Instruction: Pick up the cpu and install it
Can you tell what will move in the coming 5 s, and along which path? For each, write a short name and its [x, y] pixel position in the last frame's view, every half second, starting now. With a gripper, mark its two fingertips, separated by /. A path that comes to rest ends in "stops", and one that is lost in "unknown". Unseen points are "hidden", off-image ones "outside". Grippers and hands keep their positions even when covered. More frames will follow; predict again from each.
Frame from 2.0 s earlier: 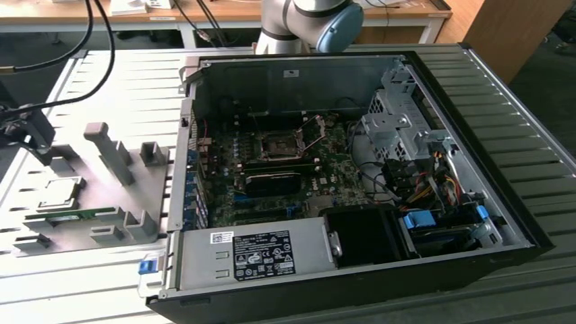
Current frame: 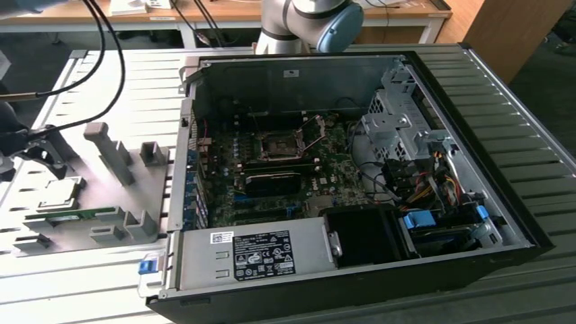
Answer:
gripper: [64, 189]/[18, 192] [67, 191]/[20, 195] [69, 193]/[23, 198] [72, 195]/[27, 200] [75, 198]/[31, 202] [78, 200]/[35, 204] [80, 201]/[38, 205] [80, 203]/[42, 207] stops

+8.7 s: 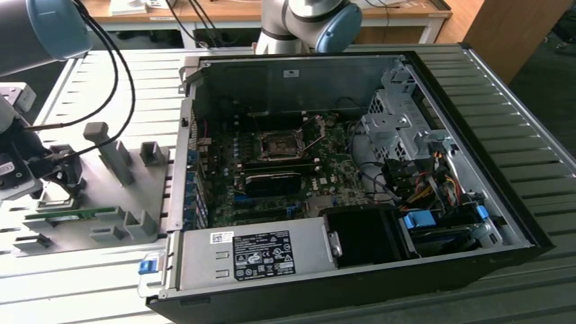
square silver CPU: [59, 193] [59, 193] [59, 193] [59, 193] [59, 193] [58, 192] [58, 192] [56, 191] [53, 189] [49, 186] [44, 182]
gripper: [77, 206]/[44, 209] [76, 206]/[44, 210] [77, 204]/[45, 207] [77, 204]/[45, 207] [78, 205]/[46, 208] [78, 205]/[46, 208] [76, 205]/[49, 208] [75, 205]/[48, 208] [72, 202]/[45, 205] [68, 198]/[40, 201] [63, 194]/[34, 197]

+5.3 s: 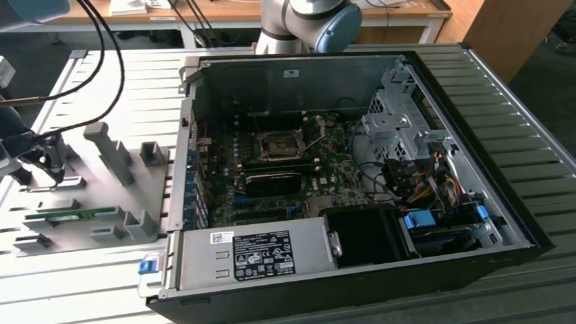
square silver CPU: [41, 180] [39, 178] [37, 176] [35, 173] [32, 170] [29, 168] [27, 166] [24, 163] [21, 160] [18, 158] [15, 155]
gripper: [61, 192]/[33, 195] [60, 190]/[31, 193] [57, 188]/[28, 191] [54, 185]/[25, 188] [52, 183]/[21, 186] [49, 181]/[19, 183] [47, 178]/[16, 181] [45, 176]/[14, 179] [42, 174]/[11, 177] [40, 171]/[8, 174] [37, 169]/[5, 172]

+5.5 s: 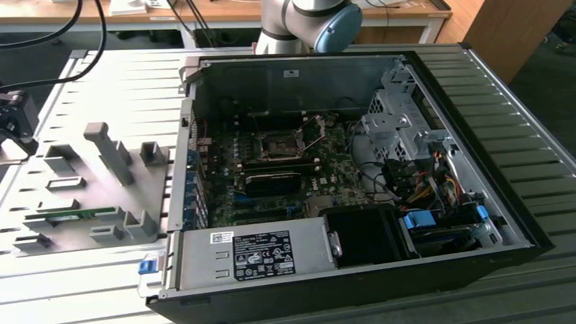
square silver CPU: [13, 152] [8, 148] [4, 144] hidden hidden hidden hidden hidden [0, 107] [7, 106] [19, 105]
gripper: [34, 166]/[2, 169] [31, 163]/outside [26, 158]/outside [19, 152]/outside [10, 143]/outside outside outside outside [11, 123]/outside [24, 122]/outside [37, 121]/outside

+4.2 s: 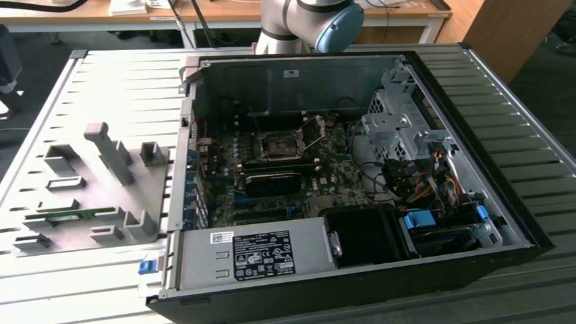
square silver CPU: [0, 107] [12, 106] [24, 104] [35, 103] [48, 102] [60, 101] [72, 100] [85, 99] [99, 99] [111, 98] [120, 98]
gripper: [17, 123]/outside [29, 121]/outside [43, 120]/[6, 123] [58, 119]/[21, 122] [71, 118]/[34, 120] [83, 117]/[47, 119] [96, 115]/[59, 118] [108, 114]/[72, 117] [120, 113]/[84, 116] [132, 112]/[96, 115] [144, 111]/[108, 114]

